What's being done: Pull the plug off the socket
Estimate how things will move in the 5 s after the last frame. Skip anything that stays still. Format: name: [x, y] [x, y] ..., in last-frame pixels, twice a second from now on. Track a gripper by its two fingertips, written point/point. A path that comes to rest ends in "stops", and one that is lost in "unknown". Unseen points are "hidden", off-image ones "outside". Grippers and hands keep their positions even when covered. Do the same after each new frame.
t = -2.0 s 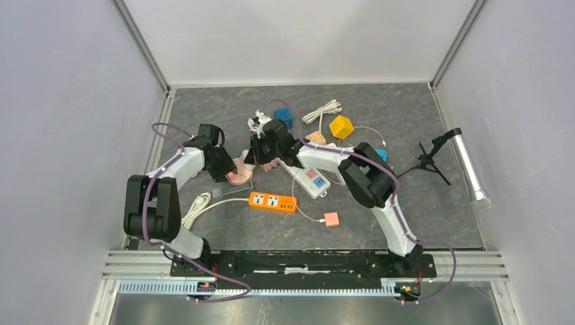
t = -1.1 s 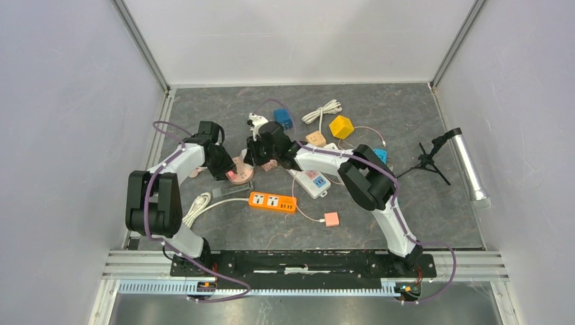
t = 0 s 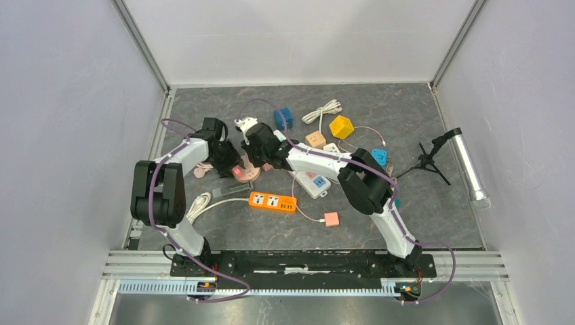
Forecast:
white plug adapter: [248, 161] [248, 159] [247, 157] [248, 153] [257, 146] [265, 145] [269, 167] [272, 185] stops
robot's left gripper: [234, 175]/[244, 168] [233, 176]/[243, 169] [233, 176]/[242, 169] [233, 176]/[242, 169] [231, 175]/[243, 166] [224, 165]/[243, 153] [203, 158]/[224, 145] [191, 160]/[213, 145] [186, 166]/[206, 150] [188, 170]/[207, 153] [205, 177]/[219, 163]
robot's right gripper: [250, 159]/[252, 158] [248, 160]/[251, 158] [248, 158]/[251, 157] [239, 154]/[241, 153] [251, 130]/[253, 129] [263, 156]/[265, 154] [271, 181]/[274, 178] [261, 175]/[271, 161] [230, 176]/[241, 160] [231, 172]/[238, 163] [236, 160]/[238, 159]

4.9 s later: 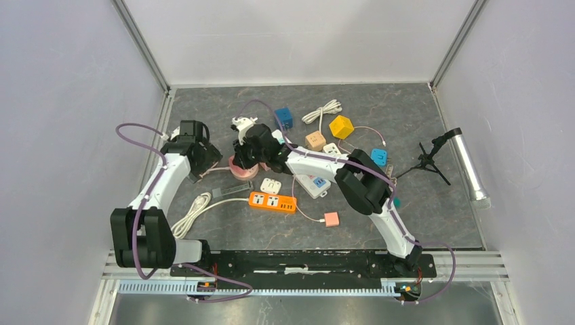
bright pink plug adapter: [234, 163] [235, 163] [237, 162] [237, 161] [237, 161] [239, 160] [239, 154] [237, 123] [274, 113] [336, 134] [341, 181]
robot's left gripper: [201, 176]/[217, 160] [220, 176]/[228, 167] [228, 176]/[233, 170] [232, 174]/[235, 171] [234, 173]/[235, 171] [235, 171]/[237, 170] [235, 171]/[237, 170] [235, 170]/[236, 169] [224, 153]/[235, 143] [219, 150]/[238, 136] [221, 150]/[239, 136]
robot's right gripper: [235, 161]/[237, 159] [235, 167]/[240, 164] [235, 165]/[237, 164] [235, 165]/[238, 164] [236, 164]/[238, 162] [237, 162]/[239, 161] [237, 161]/[240, 160] [228, 118]/[230, 117] [268, 114]/[271, 112] [337, 133]/[340, 132] [337, 187]/[340, 187]

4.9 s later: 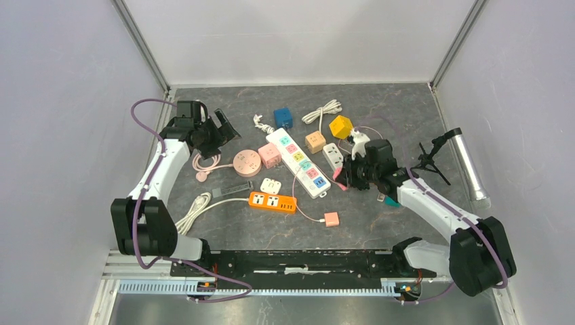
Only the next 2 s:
bright pink plug adapter: [341, 178] [343, 194] stops
robot's left gripper: [221, 150]/[240, 136] [220, 148]/[238, 135] [212, 151]/[232, 138] [190, 137]/[213, 124] [153, 157]/[178, 140]
robot's right gripper: [336, 179]/[339, 179] [335, 197]/[348, 194] [349, 170]/[369, 168] [424, 124]/[457, 137] [470, 131]/[502, 153]

